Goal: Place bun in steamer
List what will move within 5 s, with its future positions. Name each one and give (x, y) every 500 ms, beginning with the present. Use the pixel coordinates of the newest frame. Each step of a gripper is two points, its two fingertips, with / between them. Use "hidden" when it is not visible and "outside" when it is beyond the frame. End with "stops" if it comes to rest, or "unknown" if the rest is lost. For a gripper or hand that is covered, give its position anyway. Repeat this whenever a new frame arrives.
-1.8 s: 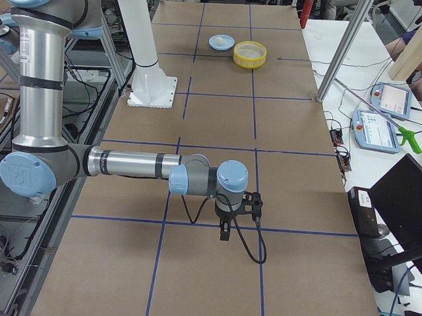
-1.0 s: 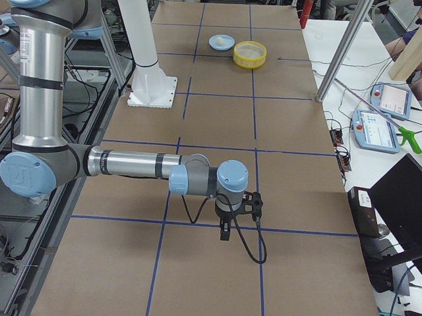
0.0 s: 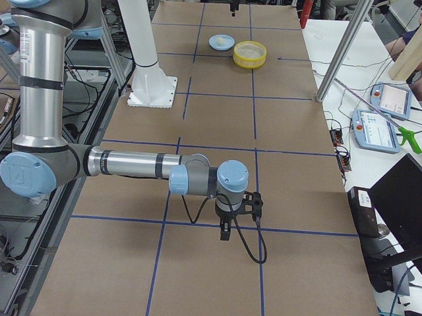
robot's left gripper: (236, 12)/(232, 18) (228, 29)/(224, 35) (224, 35)/(219, 41) (222, 38)/(218, 44) (221, 40)/(217, 45) (220, 40)/(216, 46) (219, 42)/(215, 46) (218, 43)/(214, 47) (217, 43)/(214, 46) (217, 44)/(215, 46) (220, 39)/(219, 41)

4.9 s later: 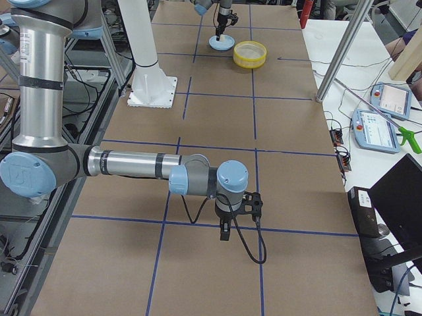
white bun: (221, 38) (234, 34) (243, 38) (249, 43) (248, 48) (248, 51) stops
robot's left gripper: (219, 41)/(217, 43) (231, 37)/(231, 39) (244, 43)/(244, 45) (245, 50)/(245, 53) (243, 53)/(243, 56) (244, 53)/(244, 56) (245, 54)/(245, 57) (245, 54)/(245, 58) (245, 53)/(245, 58) (254, 38)/(255, 44) (256, 9)/(256, 14)

